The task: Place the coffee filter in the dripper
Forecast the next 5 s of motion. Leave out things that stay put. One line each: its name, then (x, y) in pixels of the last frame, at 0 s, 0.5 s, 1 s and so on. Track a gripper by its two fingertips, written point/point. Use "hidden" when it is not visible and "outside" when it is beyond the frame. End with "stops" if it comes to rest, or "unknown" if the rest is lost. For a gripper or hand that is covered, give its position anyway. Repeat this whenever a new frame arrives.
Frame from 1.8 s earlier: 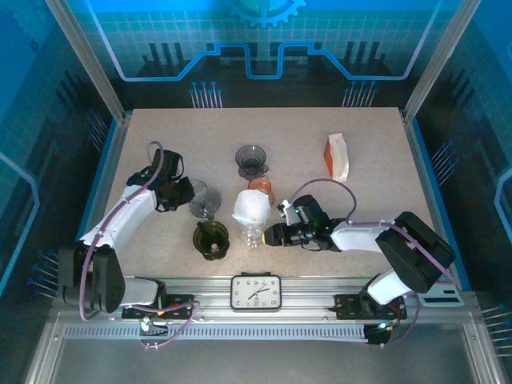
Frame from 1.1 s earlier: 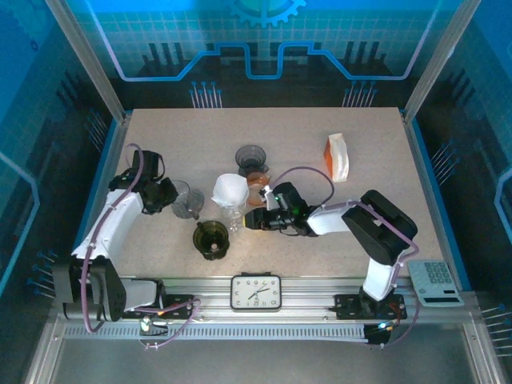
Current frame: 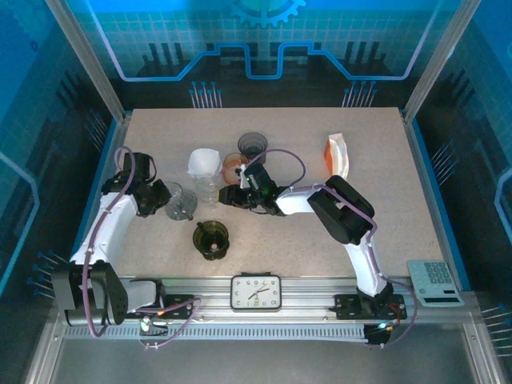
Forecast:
grey glass pitcher: (179, 202) (173, 194) (189, 198) (220, 211) (251, 223) (258, 226) stops
olive green dripper: (211, 239) (211, 239) (211, 239) (211, 239) (211, 239) (211, 239) (211, 239) (211, 239) (214, 237) (226, 224) (238, 212)
robot's left gripper: (162, 201)/(163, 201) (158, 200)/(159, 199) (164, 169)/(166, 168) (239, 193)/(240, 193) (248, 212)/(250, 212) (247, 216)/(251, 217) (237, 207)/(251, 209) (193, 234)/(206, 231) (194, 246)/(200, 244) (199, 240)/(200, 240) (220, 213)/(221, 213)
robot's right gripper: (218, 198)/(226, 199) (232, 202)/(243, 204) (258, 205)/(270, 206) (292, 207)/(307, 208) (303, 212)/(318, 214) (303, 213)/(320, 214) (302, 215)/(319, 216) stops

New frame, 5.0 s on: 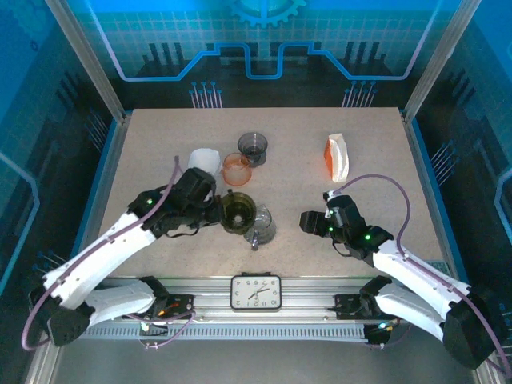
olive green dripper: (238, 212) (245, 211) (252, 211) (258, 210) stops
robot's left gripper: (221, 213)/(222, 213) (244, 204)/(245, 204) (243, 210)/(244, 210) (233, 209)/(251, 207) (215, 184)/(242, 180) (184, 186)/(212, 184) (193, 208)/(220, 204) stops
robot's right gripper: (303, 217)/(320, 219) (304, 217)/(321, 218) (305, 217)/(321, 218) (305, 217)/(322, 219) (309, 200)/(327, 202) (325, 170)/(341, 173) (333, 158)/(342, 159) (329, 150)/(336, 151) (332, 153)/(335, 154) stops

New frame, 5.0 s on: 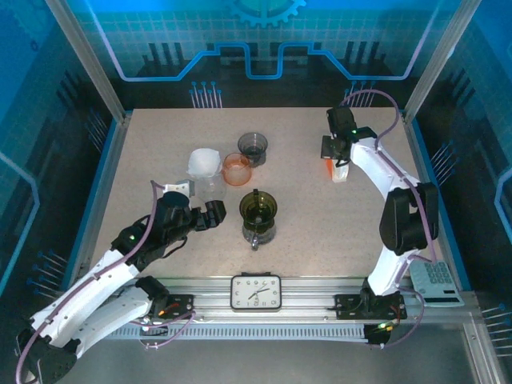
white paper coffee filter: (338, 154) (328, 151) (297, 183) (274, 202) (266, 204) (260, 206) stops
robot's left gripper: (195, 210)/(221, 205) (197, 207)/(223, 203) (204, 212)/(229, 208) (209, 215)/(234, 212) (210, 215)/(235, 213) (210, 215)/(235, 213) (211, 215)/(235, 213) (218, 214)/(239, 211) (235, 196)/(250, 194) (239, 209)/(246, 210) (242, 210)/(244, 210)
robot's right gripper: (334, 151)/(335, 151) (326, 150)/(327, 150) (288, 191)/(288, 190) (274, 200)/(275, 200) (263, 208)/(264, 207) (259, 215)/(260, 214) (254, 220)/(260, 214) (255, 216)/(270, 204) (270, 201)/(286, 192) (276, 198)/(292, 190) (273, 199)/(287, 192)

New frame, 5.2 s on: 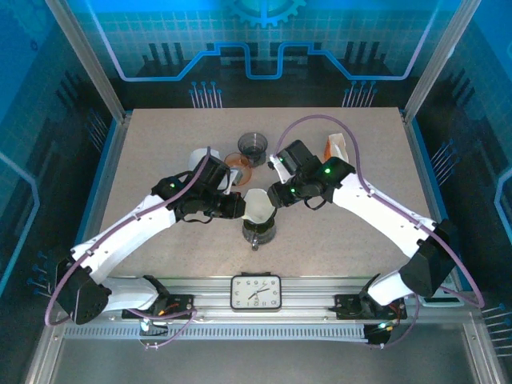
robot's right gripper: (273, 198)/(283, 193) (274, 199)/(278, 196) (269, 202)/(282, 195) (264, 208)/(280, 199) (262, 213)/(278, 204) (262, 213)/(277, 204) (262, 213)/(277, 204) (261, 213)/(277, 204) (260, 203)/(277, 195) (259, 209)/(276, 201) (261, 203)/(279, 194)

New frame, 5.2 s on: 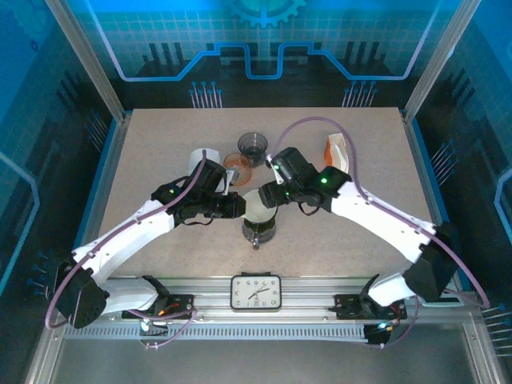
grey glass pitcher: (259, 226) (259, 226) (259, 226) (259, 226) (259, 226) (259, 226) (259, 226) (259, 226) (255, 222) (246, 214) (242, 209)
olive green dripper: (259, 210) (259, 210) (259, 210) (259, 210) (259, 210) (259, 210) (259, 210) (259, 210) (254, 206) (245, 197) (240, 192)
white paper coffee filter: (258, 206) (258, 205) (259, 203) (259, 202) (258, 202) (258, 202) (258, 202) (258, 202) (254, 198) (244, 189) (239, 184)
robot's left gripper: (241, 209)/(245, 209) (239, 209)/(247, 209) (235, 207)/(249, 207) (223, 215)/(236, 214) (226, 240)/(235, 238) (241, 241)/(245, 240) (239, 242)/(241, 241) (232, 241)/(234, 240) (220, 238)/(223, 237) (214, 238)/(218, 237) (212, 239)/(216, 237)
robot's right gripper: (266, 194)/(285, 186) (282, 192)/(302, 186) (283, 190)/(303, 185) (290, 200)/(310, 194) (291, 223)/(310, 220) (285, 237)/(298, 235) (279, 240)/(289, 239) (272, 238)/(281, 238) (267, 235)/(275, 235) (258, 224)/(265, 224) (249, 215)/(256, 215)

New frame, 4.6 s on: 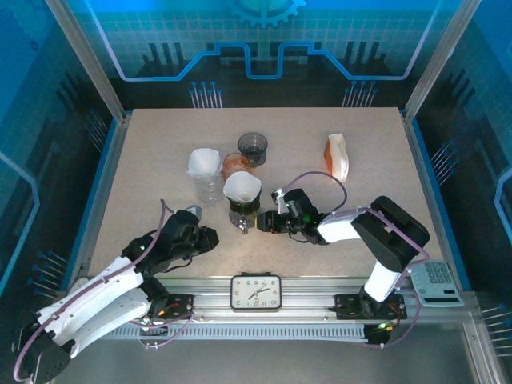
olive green dripper: (243, 195) (239, 192) (236, 188) stops
orange glass pitcher: (237, 169) (237, 169) (237, 169) (237, 169) (237, 169) (237, 168) (239, 167) (242, 166) (253, 165) (265, 165) (271, 165)
white paper coffee filter: (242, 187) (239, 184) (235, 180) stops
robot's left gripper: (213, 238)/(217, 237) (211, 239)/(216, 237) (208, 227)/(227, 223) (207, 213)/(228, 213) (203, 212)/(225, 212) stops
robot's right gripper: (256, 222)/(263, 222) (249, 215)/(256, 215) (260, 201)/(272, 202) (255, 151)/(268, 154) (248, 158)/(260, 160) (244, 161)/(255, 162) (247, 161)/(254, 162) (252, 161)/(256, 162) (264, 161)/(267, 161) (284, 168)/(288, 168) (288, 174)/(289, 174)

